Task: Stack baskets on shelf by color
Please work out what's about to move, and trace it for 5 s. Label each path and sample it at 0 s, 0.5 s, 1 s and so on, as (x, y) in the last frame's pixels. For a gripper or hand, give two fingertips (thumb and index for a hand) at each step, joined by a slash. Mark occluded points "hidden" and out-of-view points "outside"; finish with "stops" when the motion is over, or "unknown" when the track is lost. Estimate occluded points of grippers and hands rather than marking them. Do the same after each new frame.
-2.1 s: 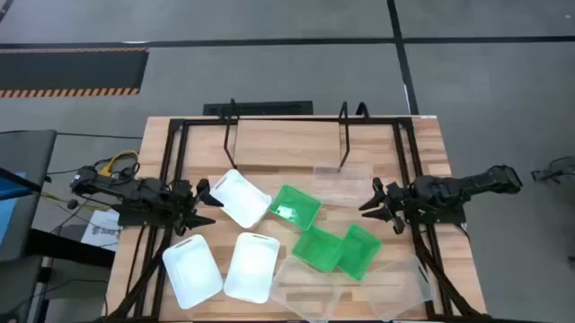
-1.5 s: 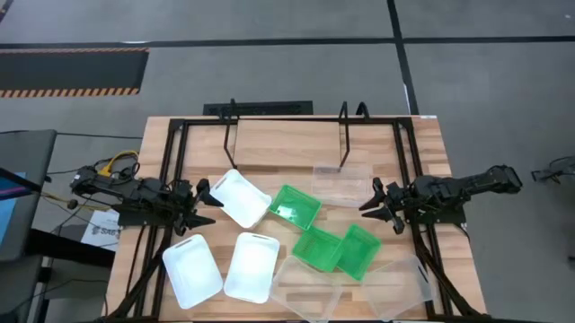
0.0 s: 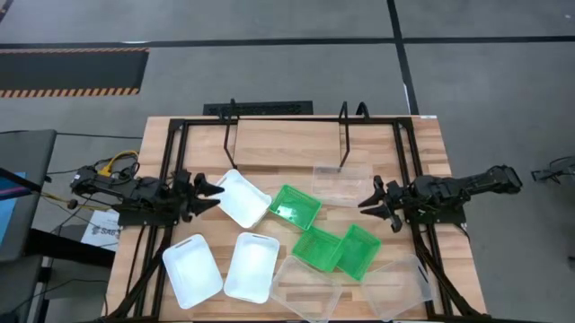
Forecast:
clear plastic basket: (398, 287) (398, 287) (398, 287) (398, 287) (398, 287) (398, 287) (398, 287) (398, 287) (399, 287) (396, 287) (372, 256)
green plastic basket: (318, 249) (318, 249) (318, 249) (318, 249) (318, 249) (318, 249) (318, 249) (318, 249) (318, 249) (309, 245) (304, 242)
green plastic basket: (357, 252) (357, 252) (357, 252) (357, 252) (357, 252) (357, 252) (357, 252) (357, 252) (357, 252) (348, 245) (342, 240)
robot's left gripper: (223, 191)/(219, 200) (220, 174)/(218, 174) (218, 171)/(216, 170) (217, 169)/(212, 166) (191, 143)/(181, 144) (197, 141)/(191, 145) (197, 140)/(193, 143) (200, 143)/(198, 146) stops
robot's right gripper: (359, 211)/(357, 204) (359, 208)/(356, 202) (358, 205)/(356, 203) (377, 172)/(373, 169) (367, 185)/(368, 181) (387, 239)/(389, 234) (406, 268)/(405, 260) (398, 271)/(395, 255) (394, 268)/(391, 254) (399, 265)/(399, 265) (381, 226)/(381, 226)

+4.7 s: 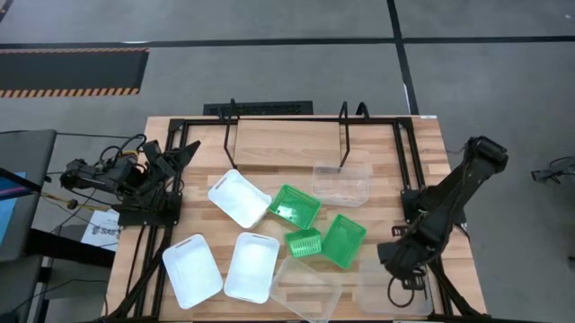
clear plastic basket: (394, 287) (358, 236) (321, 184) (284, 133) (283, 141) (284, 140) (278, 139) (275, 139) (275, 139) (275, 141) (274, 145)
human hand: outside outside outside (287, 313)/(311, 286) (279, 313)/(296, 285) (279, 305)/(301, 280) (290, 311)/(293, 289) (296, 315)/(288, 294) outside outside outside
robot's right gripper: (401, 267)/(401, 267) (355, 174)/(355, 174) (301, 90)/(301, 90) (279, 108)/(279, 108) (275, 117)/(275, 117) (279, 117)/(277, 116) (277, 119)/(272, 115) (284, 98)/(290, 90) (293, 136)/(303, 132) (291, 138)/(302, 137) (287, 144)/(297, 143)

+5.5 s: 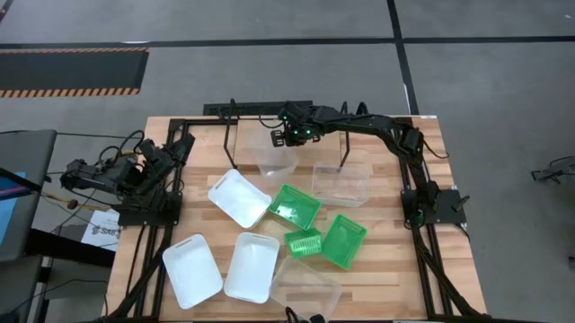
clear plastic basket: (273, 149) (264, 130) (264, 126) (263, 121) (267, 113) (266, 123) (262, 131) (257, 133) stops
robot's right gripper: (284, 143)/(285, 143) (276, 129)/(276, 129) (277, 126)/(277, 126) (275, 121)/(276, 121) (278, 103)/(278, 103) (281, 121)/(282, 121) (275, 130)/(275, 130) (273, 128)/(277, 128) (260, 119)/(268, 118) (282, 153)/(285, 150) (271, 152)/(274, 149)

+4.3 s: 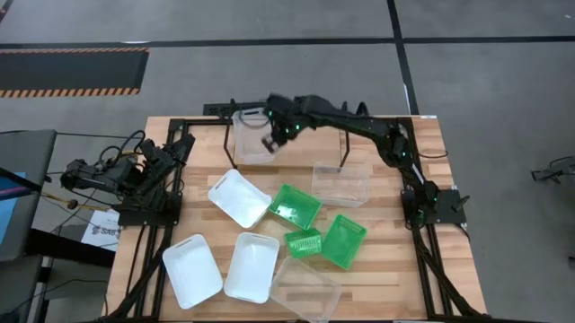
robot's right gripper: (278, 141)/(283, 137) (278, 153)/(280, 150) (264, 125)/(267, 122) (265, 134)/(267, 133) (273, 136)/(274, 135) (264, 135)/(264, 135) (271, 138)/(272, 138) (271, 138)/(272, 138) (282, 148)/(282, 147) stops

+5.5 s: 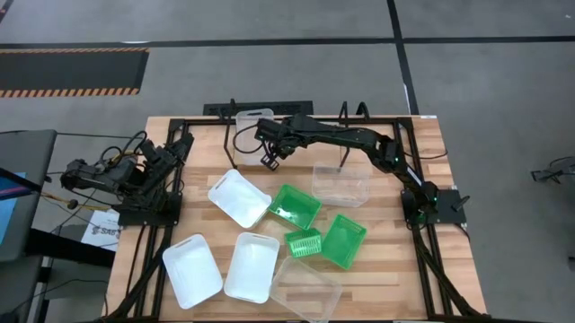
clear plastic basket: (341, 184) (341, 184) (341, 184) (338, 185) (324, 189) (320, 190) (320, 190) (320, 188) (310, 163) (269, 102) (256, 119)
robot's right gripper: (280, 150)/(280, 150) (282, 149)/(283, 149) (329, 156)/(334, 150) (359, 189)/(373, 185) (334, 213)/(346, 210) (339, 183)/(350, 175) (337, 187)/(344, 175) (344, 185)/(344, 184) (337, 170)/(337, 170) (277, 120)/(277, 120) (269, 133)/(269, 133)

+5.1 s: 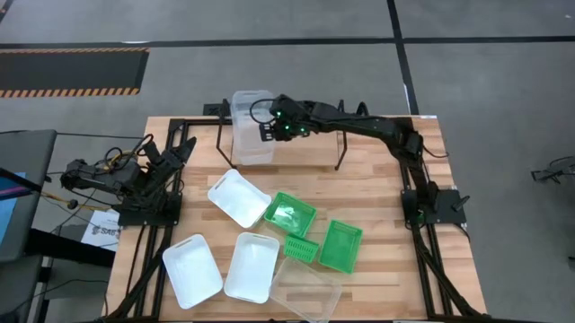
clear plastic basket: (253, 123) (253, 129) (254, 132) (254, 134) (254, 136) stops
robot's right gripper: (272, 135)/(272, 135) (272, 140)/(272, 140) (274, 142)/(274, 142) (275, 143)/(278, 143) (267, 132)/(275, 130) (258, 104)/(263, 101) (254, 105)/(258, 102) (249, 101)/(254, 99) (253, 100)/(257, 97) (291, 144)/(294, 139) (279, 154)/(282, 149)

